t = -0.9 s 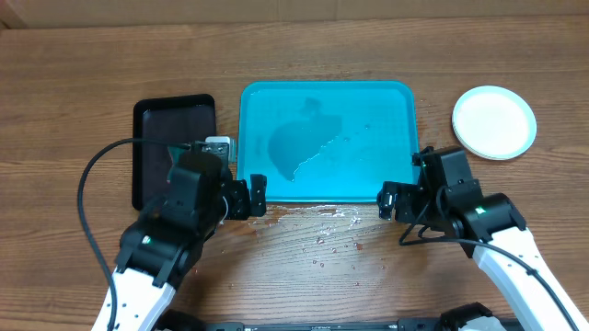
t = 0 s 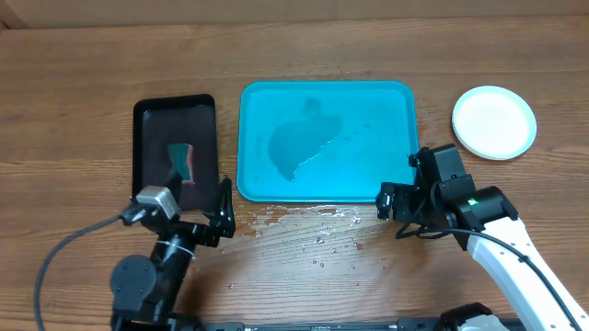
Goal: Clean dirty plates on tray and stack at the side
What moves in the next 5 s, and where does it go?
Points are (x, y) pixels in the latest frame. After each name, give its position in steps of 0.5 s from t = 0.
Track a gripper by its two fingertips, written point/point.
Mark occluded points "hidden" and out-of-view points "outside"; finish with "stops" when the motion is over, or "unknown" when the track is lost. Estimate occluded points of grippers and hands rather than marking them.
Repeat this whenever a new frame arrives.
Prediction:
robot's left gripper: (182, 177)/(226, 180) (189, 193)/(229, 196) stops
robot's right gripper: (378, 201)/(421, 205) (378, 201)/(421, 205) (378, 201)/(421, 205) (378, 201)/(421, 205) (379, 202)/(423, 206) (381, 165)/(426, 163) (388, 190)/(432, 179) (392, 200)/(436, 187) stops

